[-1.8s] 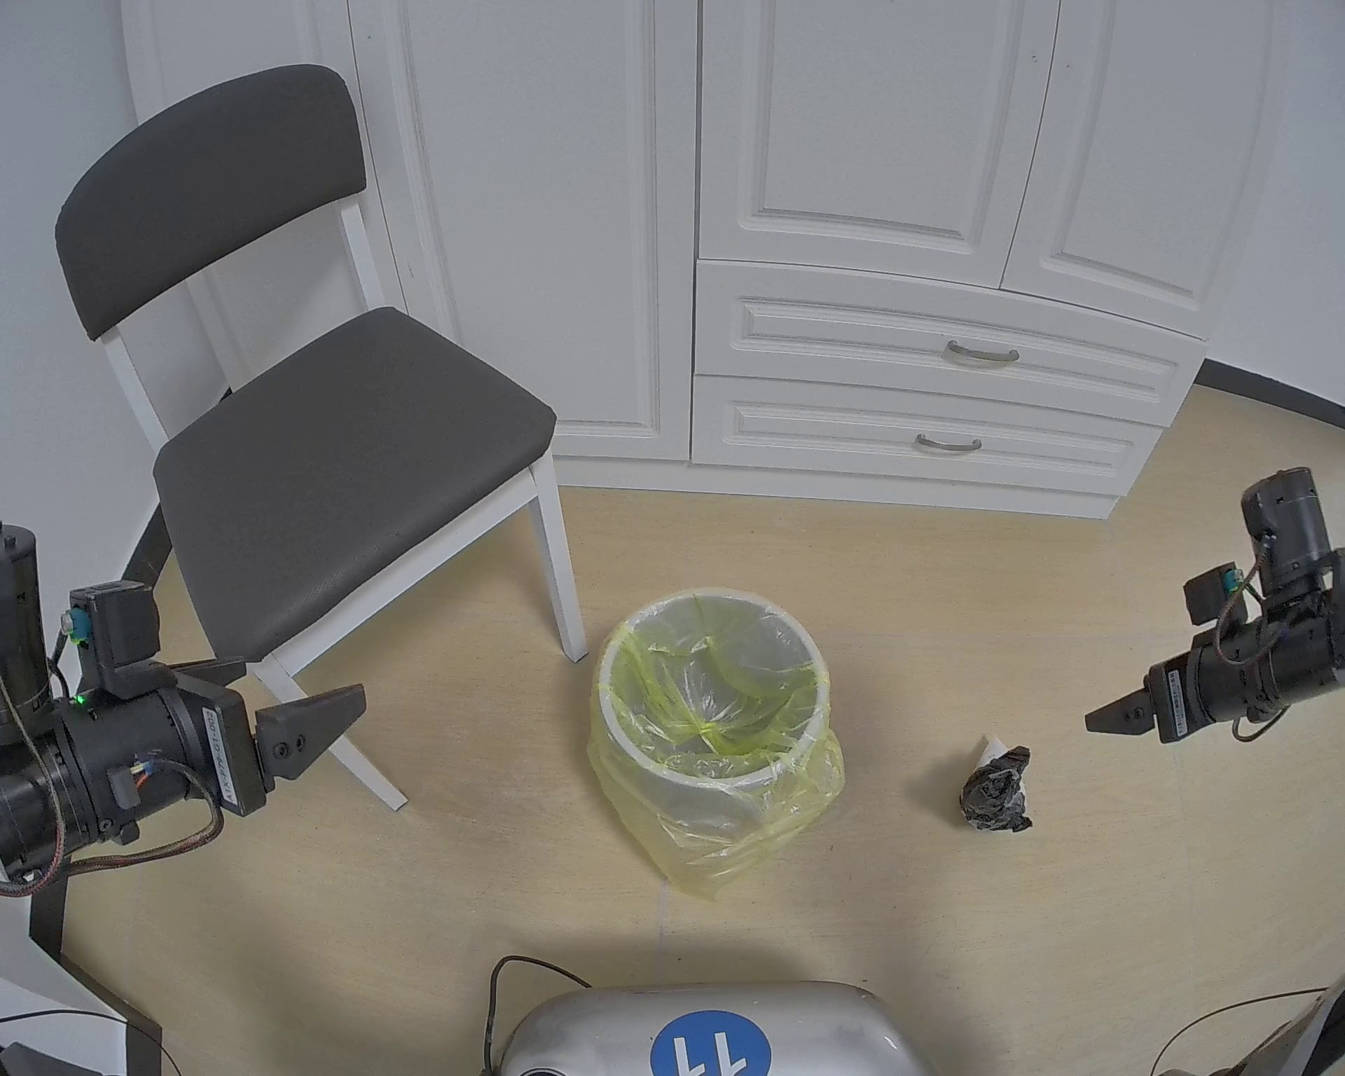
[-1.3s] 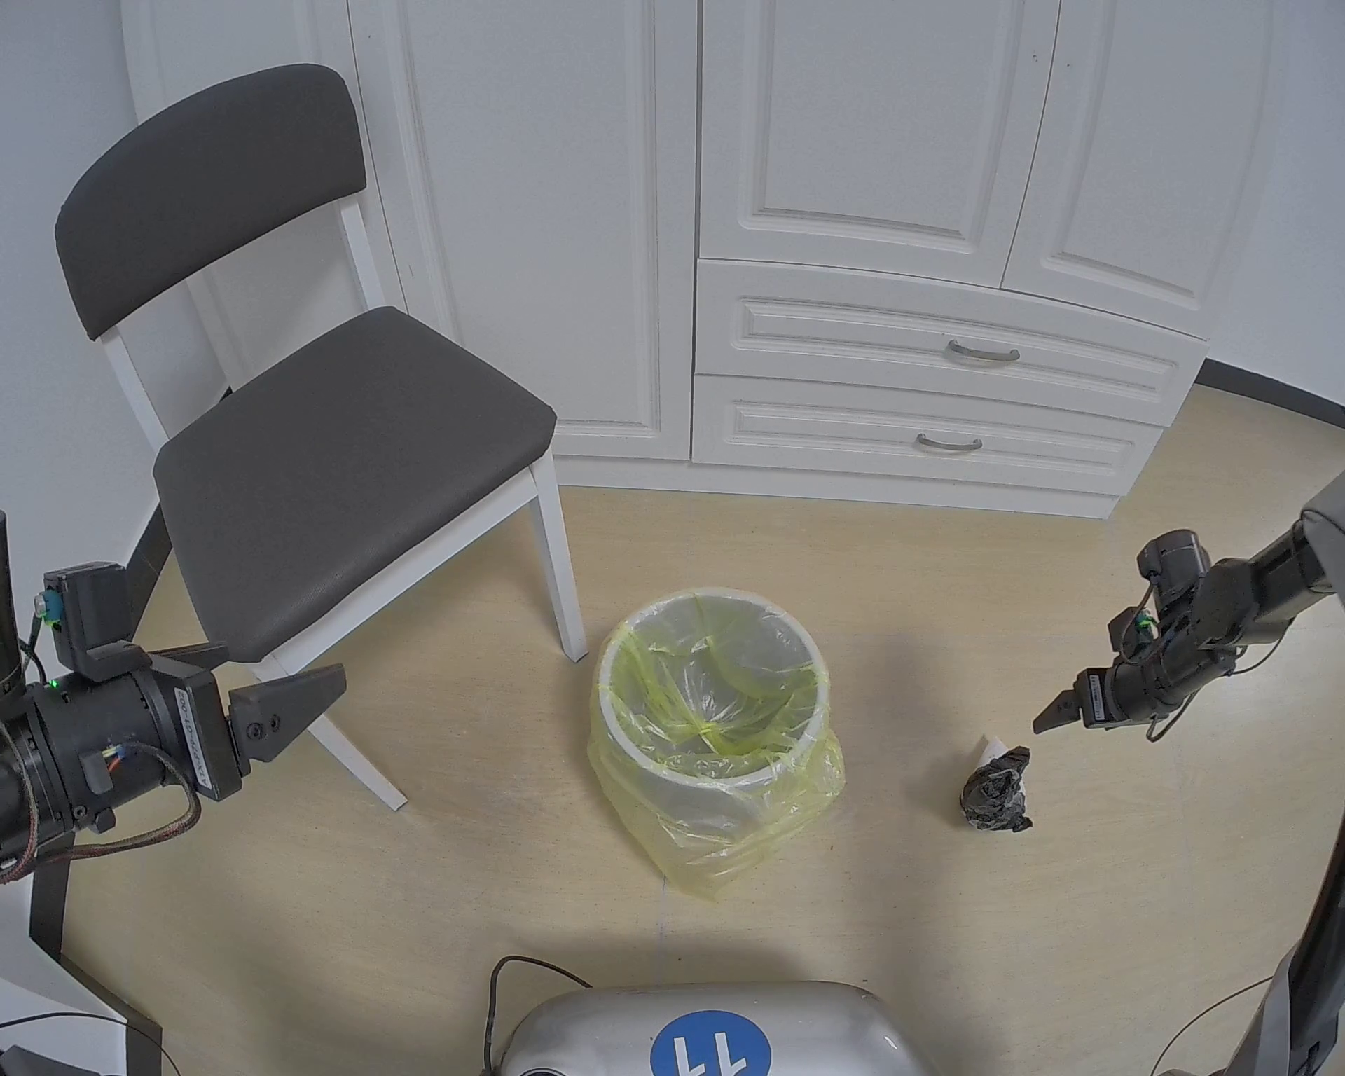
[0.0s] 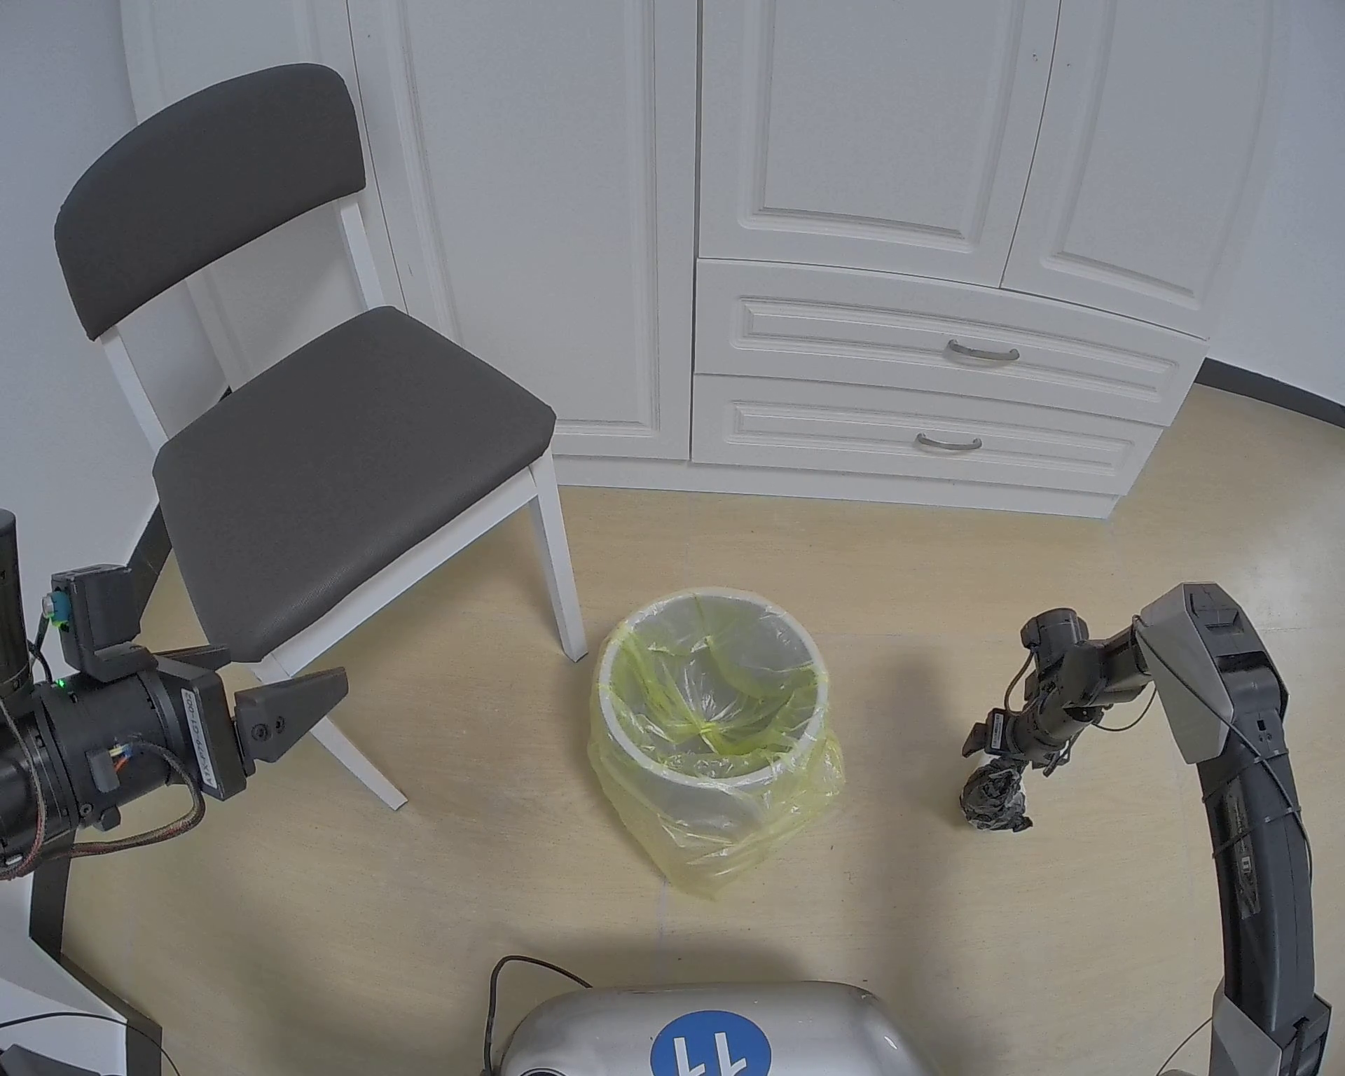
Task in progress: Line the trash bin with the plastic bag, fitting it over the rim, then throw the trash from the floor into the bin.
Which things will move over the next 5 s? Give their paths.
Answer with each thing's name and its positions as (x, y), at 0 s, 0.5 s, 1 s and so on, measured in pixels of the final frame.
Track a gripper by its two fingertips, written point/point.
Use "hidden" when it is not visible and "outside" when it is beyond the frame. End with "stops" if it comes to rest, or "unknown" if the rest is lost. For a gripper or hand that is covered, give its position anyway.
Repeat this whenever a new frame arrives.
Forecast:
crumpled black bag with white label: (996, 786) (996, 786) (996, 786) (988, 784) (1017, 771) (994, 664) (992, 627) (969, 586) (901, 531) (811, 520) (733, 509)
robot's left gripper: (228, 653)/(340, 675) (226, 658)/(338, 679) (225, 661)/(336, 682) (224, 661)/(336, 682) (216, 646)/(328, 671) (174, 551)/(285, 576) (66, 415)/(168, 413) outside/(86, 376) outside/(45, 351) stops
robot's right gripper: (968, 753)/(1034, 763) (966, 777)/(1033, 785) (965, 791)/(1032, 798) (997, 795)/(1001, 796) (1012, 784)/(1017, 785) (991, 694)/(995, 695) (986, 662)/(990, 663) (969, 621)/(972, 622) (890, 577)/(894, 578) (782, 578)/(788, 578) (705, 566)/(711, 567)

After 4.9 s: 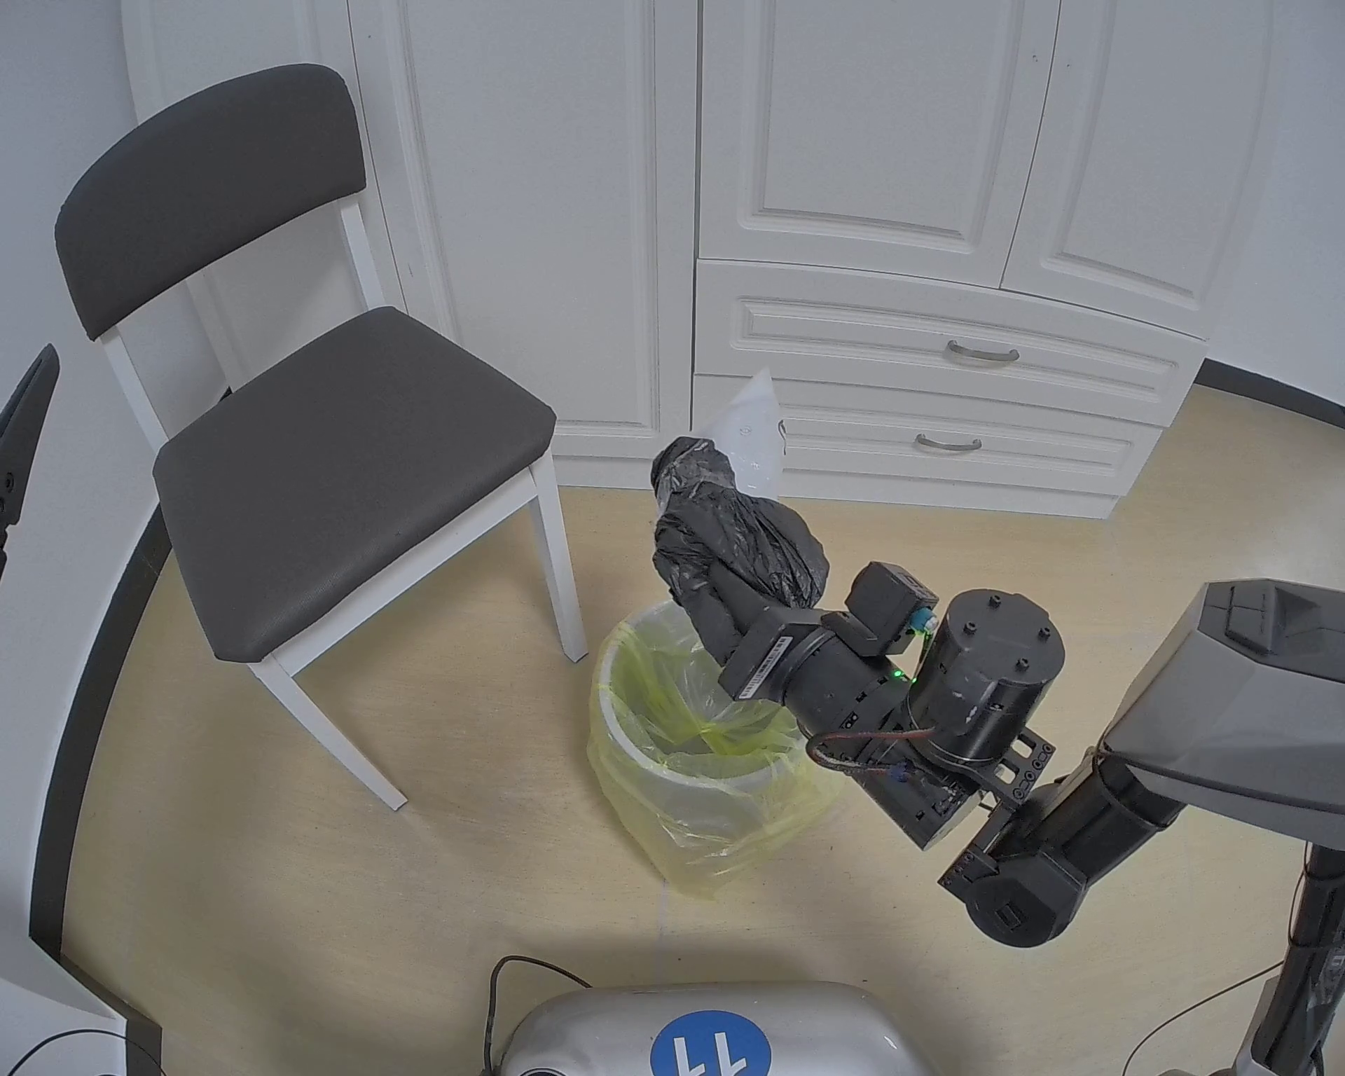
crumpled black bag with white label: (740, 511) (704, 502) (698, 488) (697, 567) (696, 647) (700, 711) (723, 717) (729, 725) (717, 717) stops
robot's left gripper: outside/(46, 355) outside/(50, 356) outside/(66, 370) (81, 450)/(189, 456) (137, 492)/(247, 507) (139, 493)/(249, 509) (137, 492)/(248, 508) (136, 491)/(246, 507) (127, 480)/(236, 492) stops
robot's right gripper: (717, 567)/(724, 568) (681, 553)/(688, 555) (685, 501)/(691, 505) (718, 574)/(724, 579) (703, 659)/(708, 663) (685, 709)/(690, 713) (710, 710)/(715, 714) (718, 736)/(723, 739) (703, 714)/(708, 718) stops

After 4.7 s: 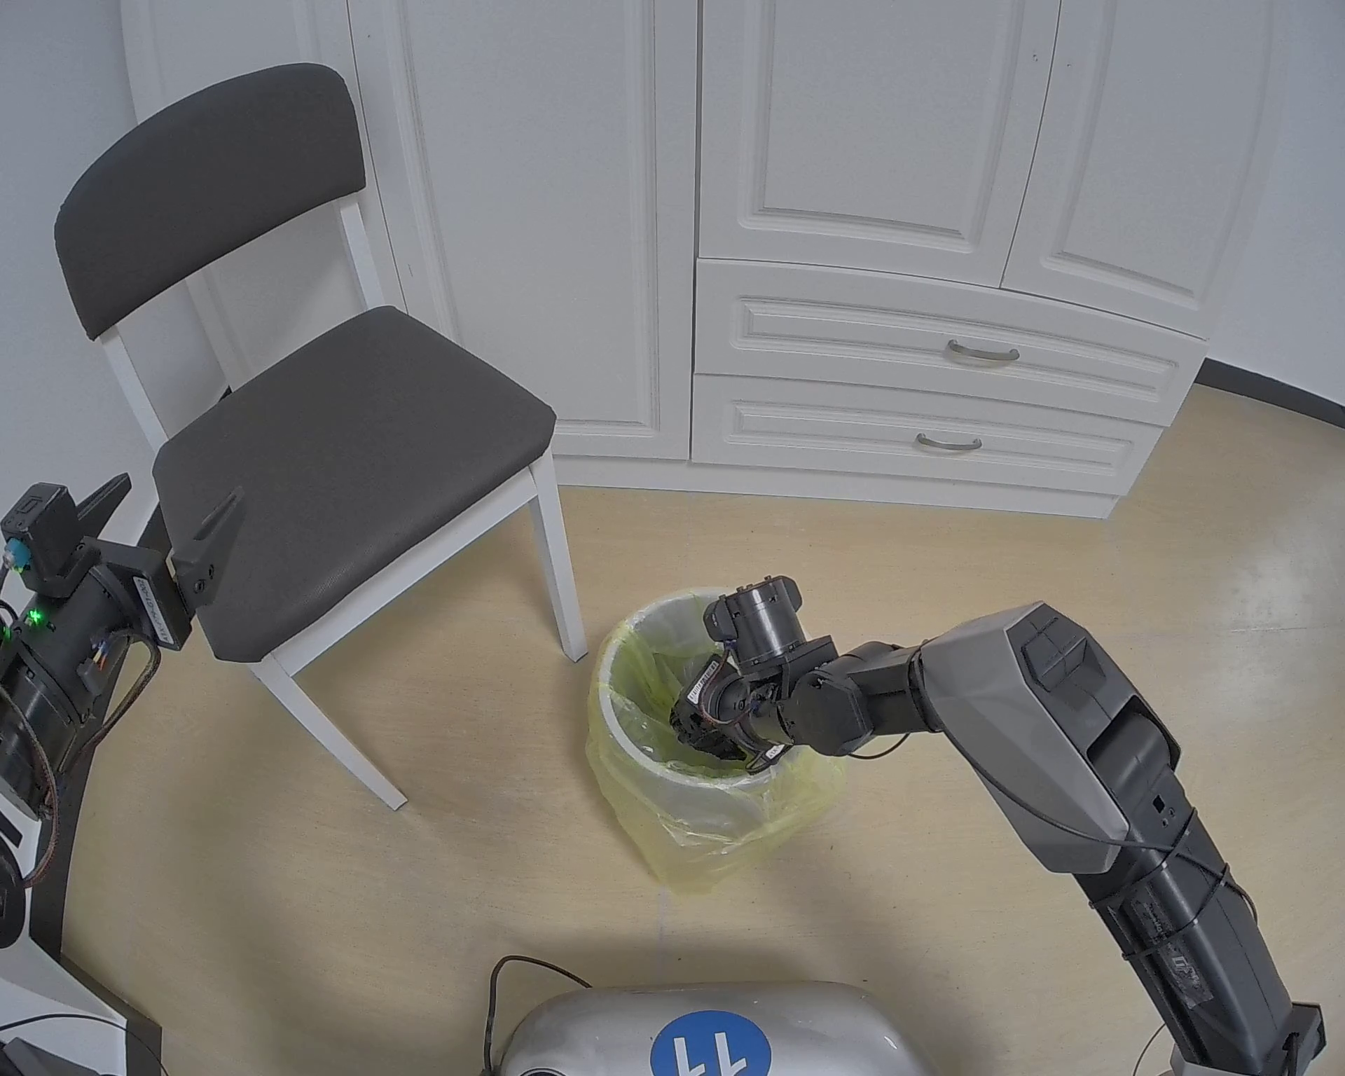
robot's left gripper: (126, 483)/(236, 495) (128, 486)/(238, 499) (128, 486)/(237, 499) (126, 484)/(236, 497) (130, 489)/(240, 503) (148, 511)/(260, 531) (203, 546)/(318, 577) (288, 638)/(402, 666) (246, 697)/(358, 712) (193, 696)/(307, 707) (140, 679)/(252, 690)
robot's right gripper: (707, 709)/(712, 712) (706, 713)/(711, 717) (673, 684)/(744, 738) (672, 649)/(744, 706) (663, 615)/(747, 666) (692, 632)/(789, 651) (783, 588)/(880, 556) (897, 669)/(988, 632) (1035, 741)/(1129, 723) (1132, 651)/(1221, 662) (1240, 618)/(1317, 634)

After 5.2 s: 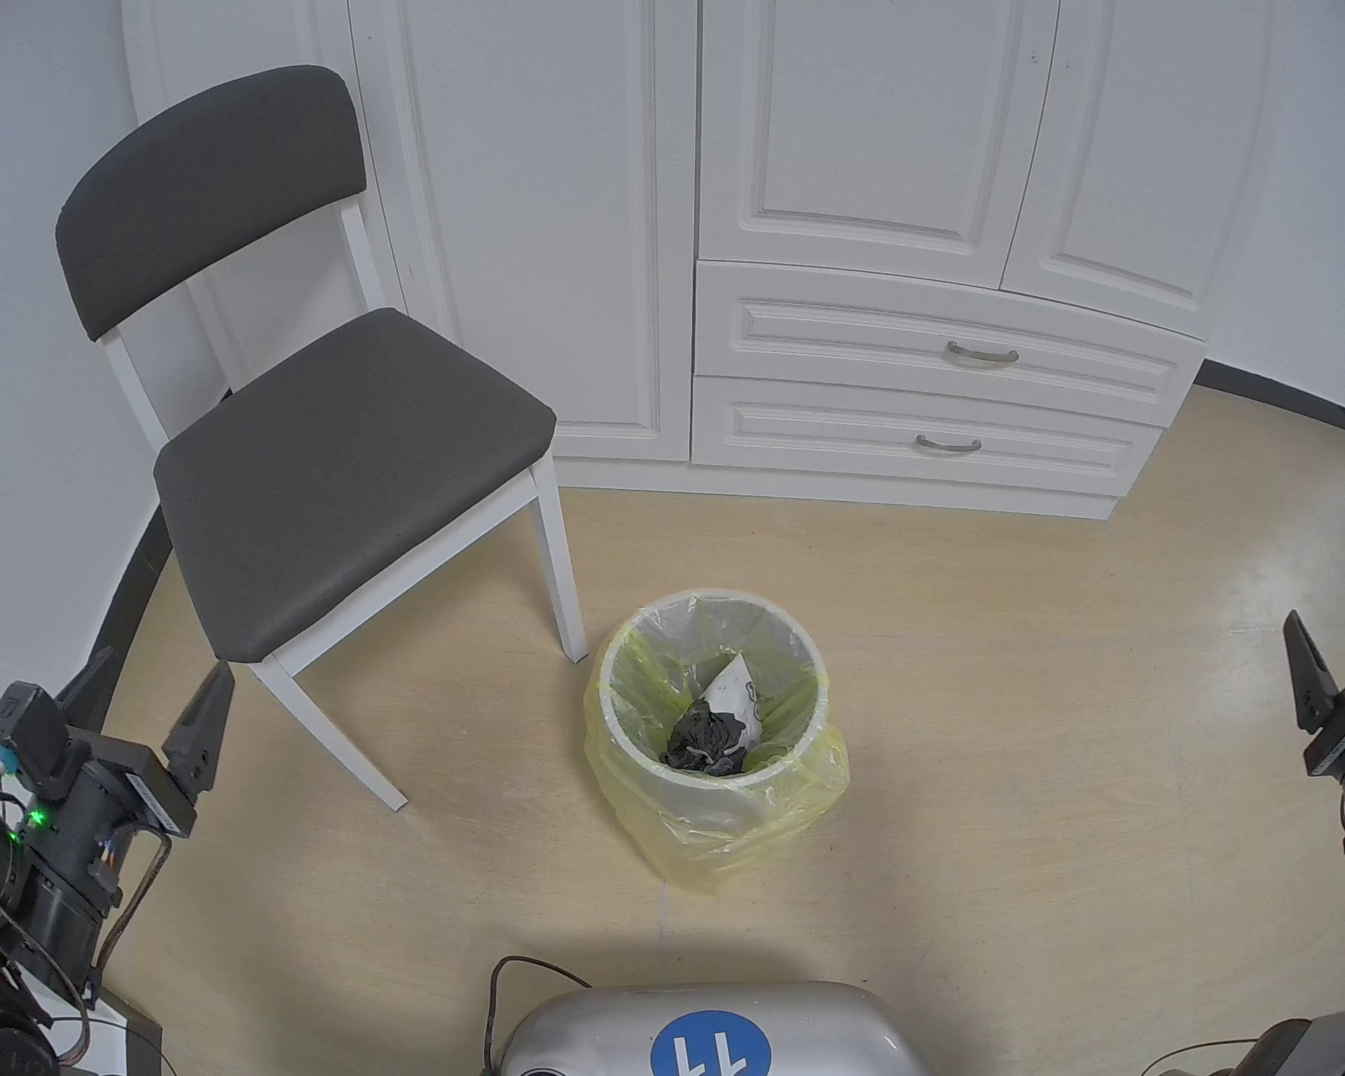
robot's left gripper: (113, 658)/(222, 668) (0, 613)/(92, 600) outside outside outside outside outside outside outside (27, 885)/(113, 916) (64, 901)/(159, 954)
robot's right gripper: (1295, 618)/outside outside outside outside outside outside outside outside outside outside outside

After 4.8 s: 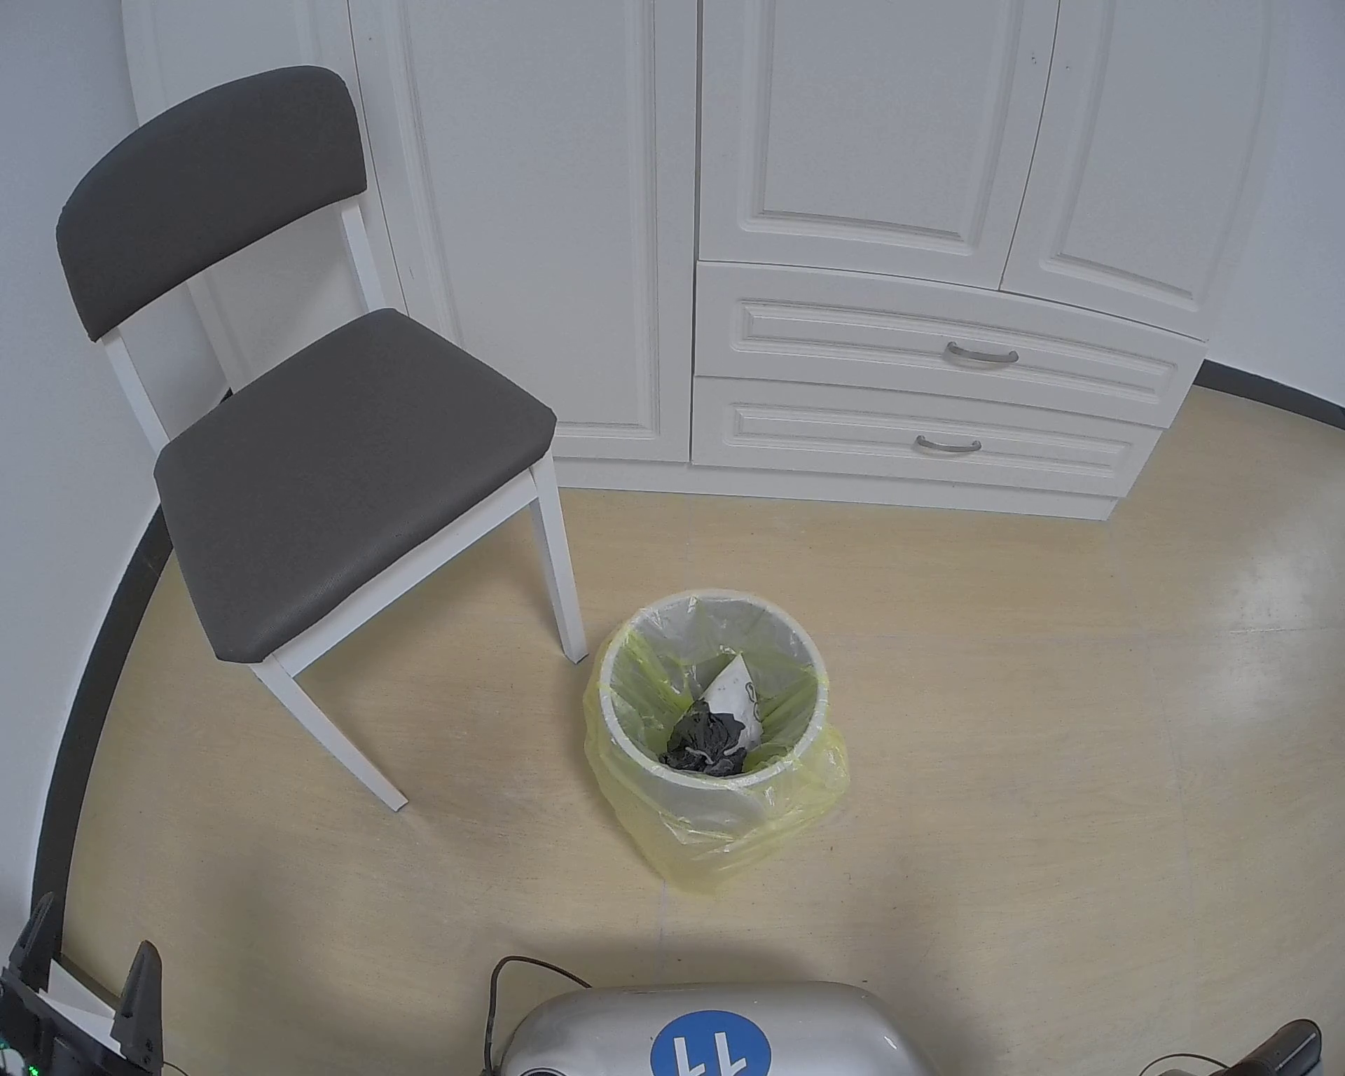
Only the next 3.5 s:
robot's left gripper: (57, 899)/(147, 944) (75, 906)/(176, 969) (69, 908)/(168, 962) stops
robot's right gripper: outside outside outside (1312, 859)/outside (1295, 872)/outside (1254, 913)/(1327, 866) stops

